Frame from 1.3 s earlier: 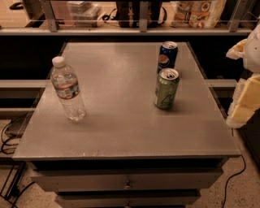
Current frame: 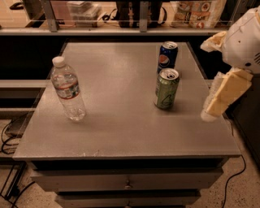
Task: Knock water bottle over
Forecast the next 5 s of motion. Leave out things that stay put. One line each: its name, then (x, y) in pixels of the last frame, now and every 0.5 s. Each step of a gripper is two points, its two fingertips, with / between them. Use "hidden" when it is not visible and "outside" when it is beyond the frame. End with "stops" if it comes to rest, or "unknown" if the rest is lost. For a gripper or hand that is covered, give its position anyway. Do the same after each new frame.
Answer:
robot gripper with yellow padded fingers: (206, 117)/(202, 47) (181, 110)/(178, 41) (172, 107)/(168, 40) (164, 107)/(160, 40) (143, 107)/(139, 42) (121, 106)/(118, 44) (102, 107)/(100, 49) (85, 107)/(86, 51) (71, 105)/(72, 60) (59, 101)/(59, 71) (63, 96)/(62, 71)

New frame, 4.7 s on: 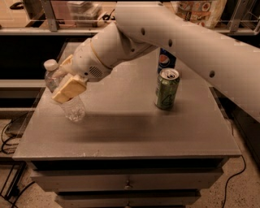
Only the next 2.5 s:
clear plastic water bottle: (65, 92) (76, 86) (88, 80) (97, 75) (100, 73) (102, 74)
robot gripper with yellow padded fingers: (55, 100)/(54, 75) (67, 94)/(66, 70) (79, 88)/(77, 64) (89, 84)/(85, 61) (94, 84)/(87, 63) (97, 86)/(90, 66)

